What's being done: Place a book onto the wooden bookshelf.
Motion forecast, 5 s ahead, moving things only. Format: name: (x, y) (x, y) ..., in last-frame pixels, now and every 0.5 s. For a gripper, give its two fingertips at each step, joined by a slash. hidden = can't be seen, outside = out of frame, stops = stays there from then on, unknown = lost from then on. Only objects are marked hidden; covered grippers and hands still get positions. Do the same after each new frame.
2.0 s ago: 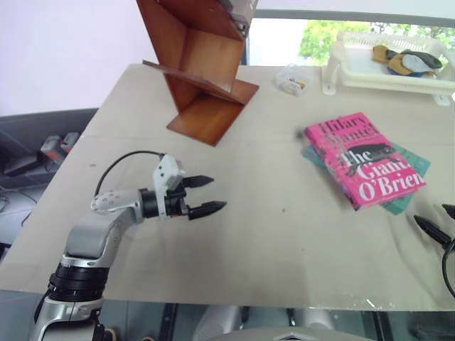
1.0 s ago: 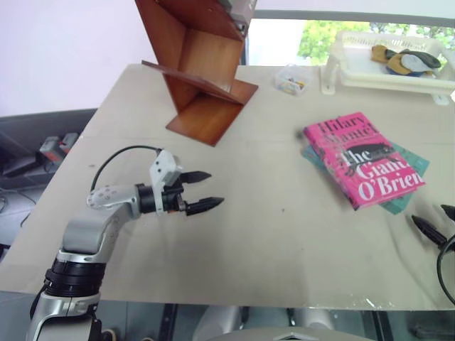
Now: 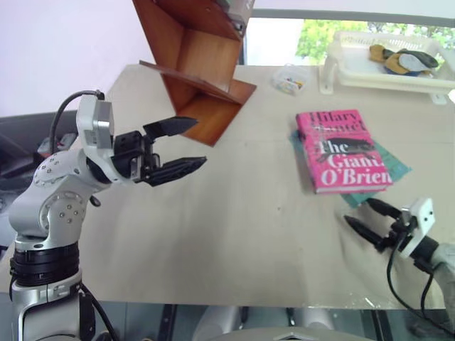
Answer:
pink hardcover book: (341, 151) (332, 149) (319, 152) (314, 157) (314, 157) (312, 157) (306, 157) (299, 158) (298, 166) (302, 173) (304, 177)
teal hardcover book: (349, 158) (341, 159) (331, 161) (328, 166) (328, 166) (327, 165) (325, 165) stops
left gripper: (198, 121)/(207, 158) (203, 120)/(212, 158) (203, 120)/(212, 157) (202, 122)/(212, 160) (203, 124)/(212, 162) (203, 125)/(212, 163) (201, 127)/(210, 164) (198, 128)/(209, 165) (194, 130)/(205, 167) stops
right gripper: (344, 216)/(366, 200) (315, 221)/(334, 203) (285, 232)/(300, 206) (290, 250)/(299, 217) (342, 218)/(360, 194) (382, 158)/(417, 148) (354, 147)/(381, 142) (326, 136)/(346, 136) (317, 142)/(335, 131) (317, 146)/(333, 125) (323, 139)/(341, 121)

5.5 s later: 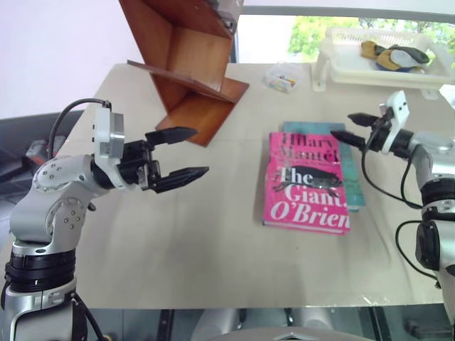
pink hardcover book: (305, 181) (305, 181) (305, 182) (310, 182) (314, 183) (323, 185) (323, 185) (323, 185) (325, 185) (329, 190) (328, 188)
left gripper: (198, 131)/(209, 168) (199, 131)/(210, 169) (200, 131)/(211, 169) (200, 134)/(211, 170) (203, 129)/(213, 166) (218, 146)/(226, 180) (255, 157)/(255, 178) (291, 173)/(282, 180) (295, 157)/(290, 175) (294, 173)/(291, 180) (294, 170)/(291, 178)
right gripper: (330, 132)/(348, 116) (320, 138)/(339, 123) (305, 153)/(324, 136) (309, 152)/(326, 132) (326, 141)/(344, 123) (365, 166)/(382, 143) (395, 227)/(413, 194) (417, 276)/(436, 234) (425, 276)/(447, 234) (428, 271)/(451, 229) (429, 269)/(453, 227)

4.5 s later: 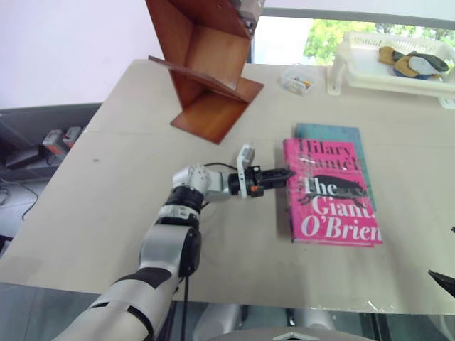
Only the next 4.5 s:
pink hardcover book: (329, 190) (328, 188) (340, 122) (347, 60) (290, 56) (262, 50) (263, 47) (213, 60) (196, 65) (194, 65)
left gripper: (294, 173)/(291, 180) (294, 170)/(291, 178) (300, 114)/(296, 120) (294, 66)/(298, 77) (242, 53)/(246, 67) (215, 42)/(219, 57) (217, 39)/(219, 54) (183, 49)/(185, 60) (156, 20)/(157, 58) (144, 3)/(151, 58)
right gripper: (428, 271)/(451, 229) (429, 269)/(453, 227) (444, 238)/(454, 202) (449, 192)/(454, 160) outside outside (449, 118)/(454, 149) (449, 117)/(454, 149) (448, 117)/(454, 149) (446, 119)/(451, 150)

